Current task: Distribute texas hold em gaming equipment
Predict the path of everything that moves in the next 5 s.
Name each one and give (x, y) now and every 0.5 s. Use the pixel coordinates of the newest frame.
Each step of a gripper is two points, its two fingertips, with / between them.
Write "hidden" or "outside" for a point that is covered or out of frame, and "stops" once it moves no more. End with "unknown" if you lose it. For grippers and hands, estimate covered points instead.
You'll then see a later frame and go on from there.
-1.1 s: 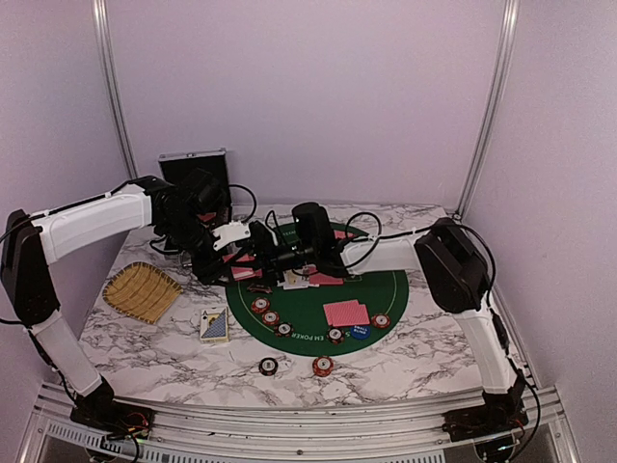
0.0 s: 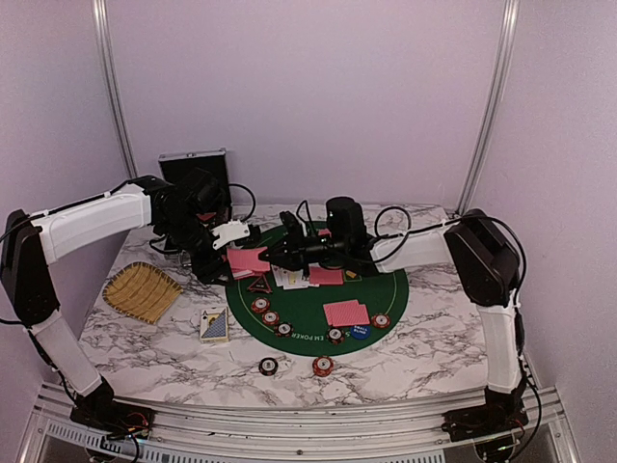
red-backed playing card: (249, 259) (282, 256) (327, 255) (335, 271) (336, 276) stops
red-backed card deck: (238, 265) (238, 265) (237, 266) (225, 270) (200, 282) (190, 292) (188, 300) (190, 300) (201, 303) (206, 305) (204, 297)
robot's left gripper: (227, 263)/(232, 284) (227, 263)/(232, 284) (226, 264)/(231, 285) (212, 269)/(219, 289) (187, 281)/(194, 301) (174, 299)/(181, 319) (176, 298)/(185, 318) (178, 298)/(187, 318) (188, 303)/(198, 321) (196, 307)/(206, 324) (189, 293)/(201, 309)
robot's right gripper: (261, 257)/(262, 257) (289, 249)/(289, 250) (337, 251)/(337, 251) (344, 266)/(344, 266) (345, 271)/(351, 276) (348, 265)/(360, 272) (352, 255)/(364, 261) (353, 258)/(365, 265) stops

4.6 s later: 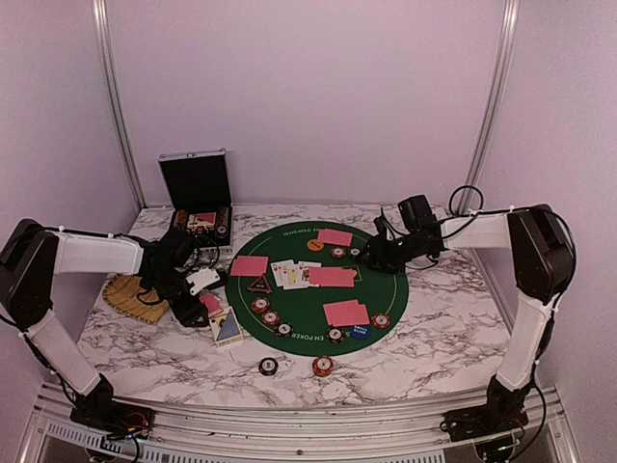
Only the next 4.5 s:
red-backed card deck: (207, 306) (202, 293) (204, 295) (204, 302) stops
robot's left gripper: (196, 305)/(206, 323) (191, 294)/(203, 310) (193, 296)/(205, 312) (193, 292)/(207, 311) (195, 260)/(214, 284) (172, 234)/(199, 249) (143, 239)/(172, 242) (136, 260)/(166, 261) (127, 255)/(158, 255) (126, 253)/(157, 253)
robot's right gripper: (355, 261)/(367, 267) (354, 261)/(366, 268) (353, 261)/(365, 268) (354, 257)/(366, 263) (352, 247)/(377, 257) (406, 218)/(438, 228) (468, 244)/(501, 255) (470, 256)/(503, 266) (458, 251)/(492, 256) (459, 250)/(493, 255)

